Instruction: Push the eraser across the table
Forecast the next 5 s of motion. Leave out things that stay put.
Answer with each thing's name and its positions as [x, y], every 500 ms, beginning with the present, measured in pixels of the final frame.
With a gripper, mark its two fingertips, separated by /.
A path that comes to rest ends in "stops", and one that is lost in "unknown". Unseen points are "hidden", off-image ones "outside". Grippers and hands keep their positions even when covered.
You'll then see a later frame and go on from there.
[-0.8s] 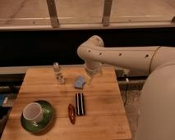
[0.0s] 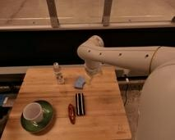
black and white striped eraser: [80, 104] [80, 104] [80, 104] [80, 104] [80, 104] [80, 104] [80, 104] [78, 105] [76, 107] [71, 112] [63, 121]
red oblong object: [72, 114] [72, 114] [72, 114] [72, 114] [72, 114] [72, 114] [72, 114] [71, 114] [70, 114] [66, 119] [58, 128]
robot's right gripper: [88, 84]/[99, 75] [88, 84]/[99, 75] [90, 83]/[97, 76] [94, 81]/[95, 80] [94, 89]/[95, 89] [92, 92]/[93, 91] [92, 93]/[92, 93] [90, 98]/[90, 98] [84, 104]/[84, 103] [74, 107]/[74, 106] [64, 114]/[65, 113]

